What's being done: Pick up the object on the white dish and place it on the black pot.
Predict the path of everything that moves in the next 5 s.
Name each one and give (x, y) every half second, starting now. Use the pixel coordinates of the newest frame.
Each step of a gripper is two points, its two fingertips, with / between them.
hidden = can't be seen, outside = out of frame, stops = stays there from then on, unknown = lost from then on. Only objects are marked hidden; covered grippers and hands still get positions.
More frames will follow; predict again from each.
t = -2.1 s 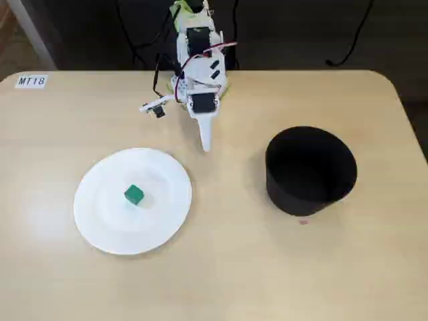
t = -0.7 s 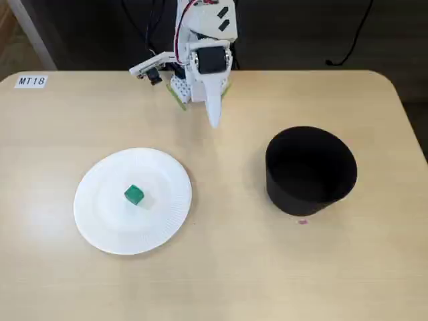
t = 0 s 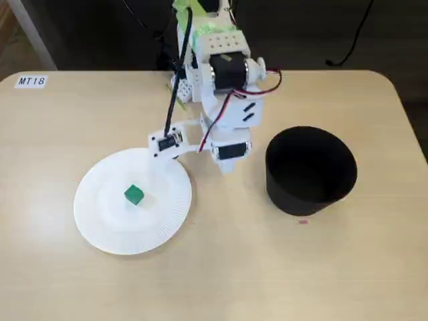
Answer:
white robot gripper: (227, 173)/(226, 170) (221, 189)/(220, 185) (220, 199)/(219, 195) (220, 211)/(219, 207) (211, 220)/(210, 215) (180, 220)/(181, 213) (146, 215)/(155, 201) (122, 206)/(148, 184) (121, 204)/(146, 182) (126, 202)/(143, 186) (128, 200)/(140, 187)

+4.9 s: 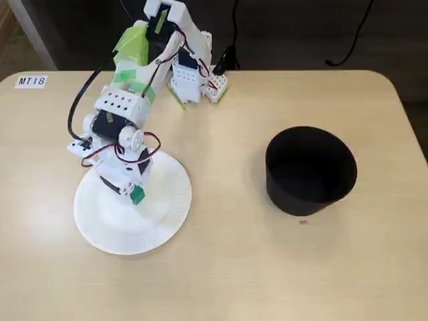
small green cube: (136, 195) (131, 187) (200, 155) (269, 124) (313, 131) (320, 150) (318, 161) hidden (317, 175) stops
white robot gripper: (129, 201)/(140, 189) (124, 196)/(136, 182) (199, 164)/(200, 152) (275, 132)/(263, 123) (323, 140)/(306, 132) (329, 157)/(312, 149) (324, 170)/(308, 162) (325, 177)/(305, 167) (321, 172)/(303, 164) (280, 142)/(277, 139) (215, 98)/(214, 94)

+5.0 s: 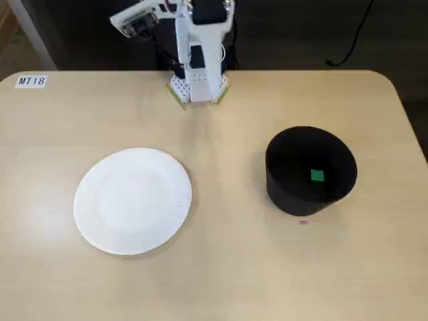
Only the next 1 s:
white robot gripper: (215, 98)/(214, 94) (197, 110)/(197, 107) (205, 138)/(205, 135)

